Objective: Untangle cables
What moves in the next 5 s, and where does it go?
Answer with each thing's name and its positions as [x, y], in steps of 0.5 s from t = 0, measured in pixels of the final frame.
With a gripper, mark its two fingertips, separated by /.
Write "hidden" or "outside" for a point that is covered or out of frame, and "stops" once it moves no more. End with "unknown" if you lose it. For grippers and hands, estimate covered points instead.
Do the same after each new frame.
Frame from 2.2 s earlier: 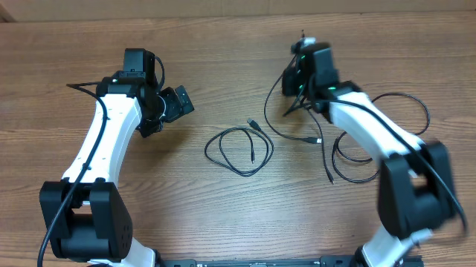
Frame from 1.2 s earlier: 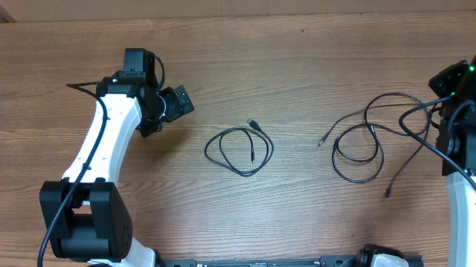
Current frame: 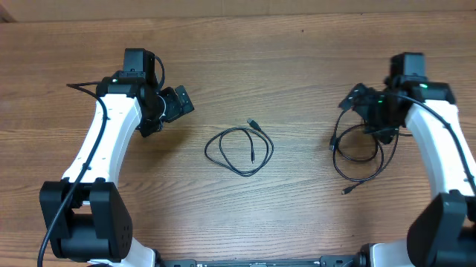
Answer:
coiled black USB cable: [240, 149] [240, 149] [240, 149] [240, 149] [240, 149] [240, 149] [240, 149] [240, 149] [239, 149] [238, 150] [235, 160]
robot's right gripper: [339, 107]/[367, 129] [282, 125]/[314, 136] [224, 150]/[254, 141] [201, 173]/[210, 161] [206, 165]/[213, 156] [207, 173]/[219, 155] [223, 176]/[228, 163] [225, 168]/[227, 162] [226, 172]/[228, 164] [228, 169]/[228, 169] [232, 195]/[238, 173]

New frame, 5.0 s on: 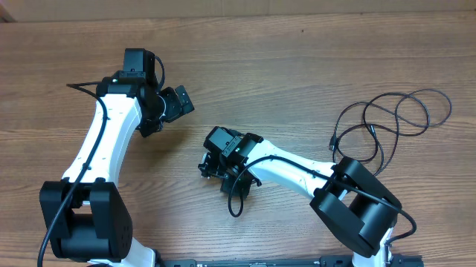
coiled black USB cable: [235, 160] [235, 163] [235, 165] [228, 169] [281, 137] [323, 115] stops
robot's right gripper: [232, 195]/[238, 173] [235, 185]/[236, 182] [238, 189]/[238, 189] [221, 162]/[221, 162] [300, 102]/[300, 102] [364, 92]/[364, 92] [368, 96]/[383, 112] [357, 92]/[386, 121] stops

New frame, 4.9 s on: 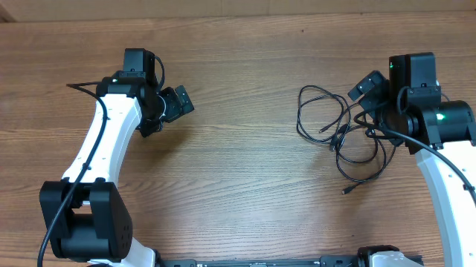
robot's left gripper: [160, 126]/[190, 108] [160, 126]/[190, 108] [161, 128]/[191, 110] [172, 127]/[203, 111] [170, 115]/[205, 101] [174, 115]/[206, 106] [167, 133]/[200, 130] [155, 150]/[189, 147] [148, 166]/[182, 161] [130, 158]/[169, 156] [130, 158]/[169, 156]

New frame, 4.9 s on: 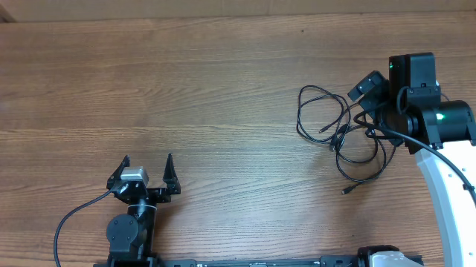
robot's right gripper: [357, 92]/[386, 122] [357, 92]/[386, 122] [357, 92]/[386, 122] [356, 92]/[386, 122] [382, 94]/[410, 127] [427, 124]/[451, 155] [425, 169]/[446, 193] [435, 157]/[456, 162] [401, 148]/[437, 142] [357, 142]/[392, 145] [340, 151]/[379, 147]

